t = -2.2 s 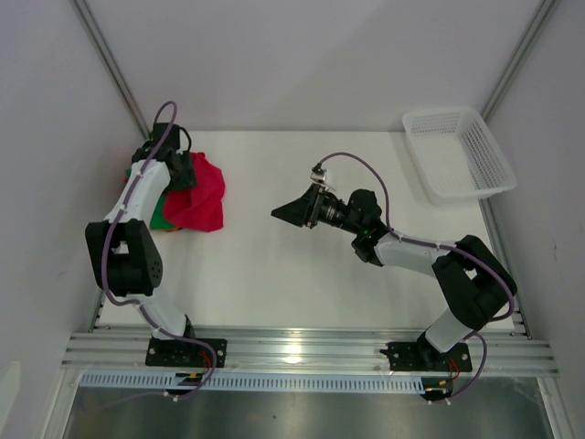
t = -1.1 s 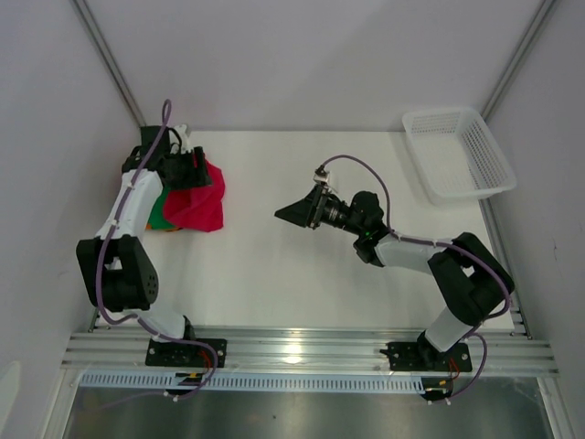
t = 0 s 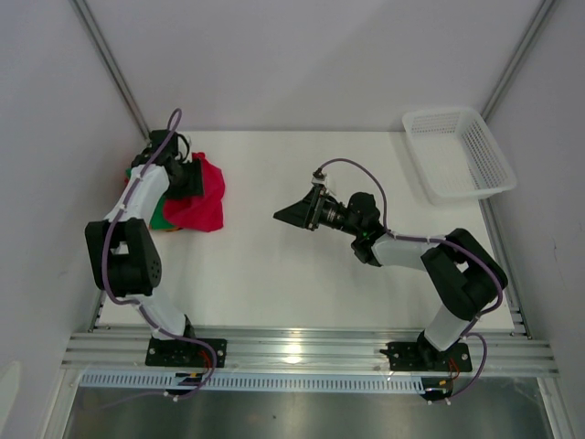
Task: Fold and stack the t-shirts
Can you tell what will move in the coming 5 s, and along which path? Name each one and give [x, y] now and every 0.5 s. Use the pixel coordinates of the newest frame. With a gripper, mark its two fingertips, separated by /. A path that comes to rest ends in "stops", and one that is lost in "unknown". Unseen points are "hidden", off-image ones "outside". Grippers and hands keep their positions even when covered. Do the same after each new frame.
robot's left gripper: [183, 198]/[203, 196] [198, 200]/[198, 200] [195, 196]/[195, 196] [181, 187]/[181, 187] [173, 189]/[186, 187] [181, 177]/[194, 175] [215, 199]/[225, 197] [204, 203]/[214, 201] [178, 199]/[188, 196] [173, 199]/[184, 196] [177, 183]/[203, 174]
robot's right gripper: [274, 214]/[279, 215] [273, 214]/[278, 216] [271, 214]/[276, 217] [271, 216]/[275, 218] [273, 220]/[277, 223] [272, 221]/[277, 224] [272, 221]/[276, 224] stops

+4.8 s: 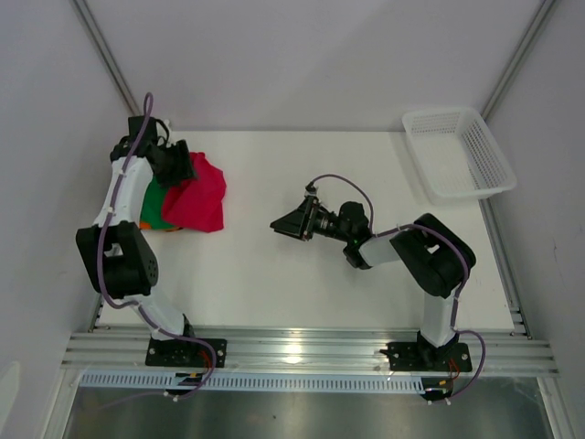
robot's left gripper: [181, 184]/[198, 178] [211, 189]/[227, 172] [240, 159]/[245, 144] [240, 153]/[247, 137] [241, 152]/[248, 135] [196, 137]/[218, 123] [164, 199]/[194, 188] [153, 199]/[183, 189] [183, 182]/[208, 177] [170, 182]/[197, 178] [161, 189]/[188, 184]
robot's right gripper: [270, 224]/[274, 228] [264, 214]/[273, 218] [234, 162]/[258, 170] [229, 157]/[255, 164] [221, 163]/[247, 167] [251, 174]/[283, 173] [307, 194]/[339, 197] [302, 201]/[333, 203] [298, 203]/[330, 204] [299, 201]/[329, 202] [291, 199]/[321, 200]

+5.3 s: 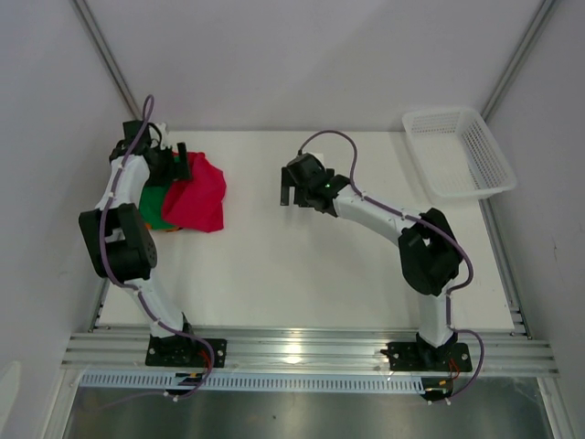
crimson pink t-shirt: [197, 194] [197, 194] [197, 194] [197, 194] [197, 194] [197, 194] [198, 194] [185, 176] [180, 180] [176, 185] [168, 186]
robot's left gripper: [165, 183]/[192, 179] [171, 174]/[196, 169] [165, 173]/[191, 168] [165, 178]/[192, 173] [171, 187]/[197, 181] [188, 184]/[188, 184] [191, 184]/[191, 184] [177, 160]/[177, 160] [171, 170]/[171, 170] [161, 185]/[161, 185] [144, 183]/[144, 183]
robot's right gripper: [287, 198]/[317, 198] [284, 198]/[313, 198] [280, 199]/[308, 200] [276, 202]/[305, 202] [276, 201]/[305, 202] [277, 201]/[305, 202] [276, 201]/[305, 202] [274, 203]/[302, 205] [273, 207]/[302, 209] [275, 214]/[303, 214] [264, 218]/[293, 217]

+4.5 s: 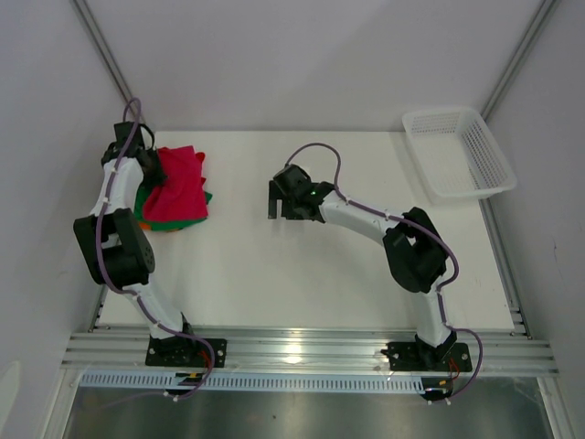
robot's left gripper: [161, 185]/[161, 185] [142, 182]/[142, 182] [146, 193]/[146, 193] [123, 198]/[151, 185] [113, 161]/[144, 146] [152, 182]/[176, 166] [162, 188]/[178, 166] [160, 191]/[173, 167] [144, 174]/[161, 150] [165, 184]/[180, 162] [164, 183]/[179, 161]
robot's right gripper: [274, 214]/[302, 214] [265, 219]/[294, 217] [270, 222]/[299, 219] [275, 232]/[304, 229] [276, 240]/[305, 238] [286, 243]/[315, 241] [308, 229]/[339, 233] [320, 231]/[350, 236] [313, 237]/[344, 240] [304, 236]/[335, 238] [301, 232]/[332, 233]

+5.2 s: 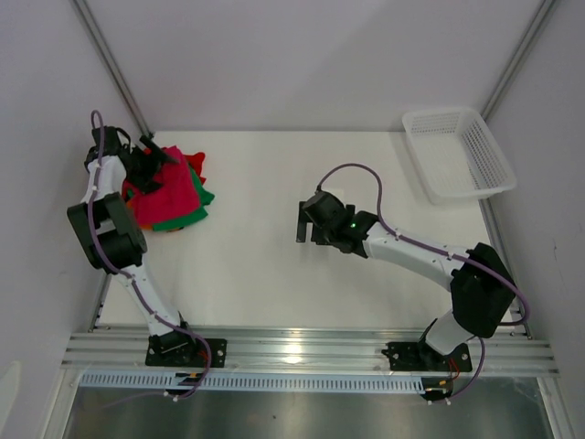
robot's left gripper: [163, 186]/[177, 164] [161, 190]/[176, 168] [160, 191]/[174, 169] [148, 179]/[164, 155] [160, 171]/[175, 149] [164, 176]/[179, 154] [163, 161]/[180, 139] [174, 192]/[191, 171] [175, 202]/[193, 182] [173, 193]/[191, 172] [173, 169]/[189, 149]
robot's right gripper: [302, 233]/[333, 234] [304, 233]/[335, 235] [312, 234]/[344, 237] [315, 242]/[346, 246] [312, 240]/[342, 245] [309, 237]/[339, 243] [312, 239]/[342, 246] [319, 241]/[348, 249] stops

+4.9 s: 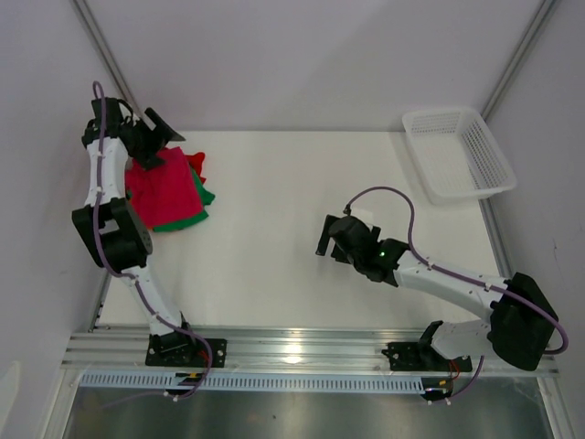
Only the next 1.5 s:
robot's left gripper: [168, 162]/[184, 141] [180, 177]/[194, 157] [176, 178]/[190, 156] [169, 176]/[189, 158]

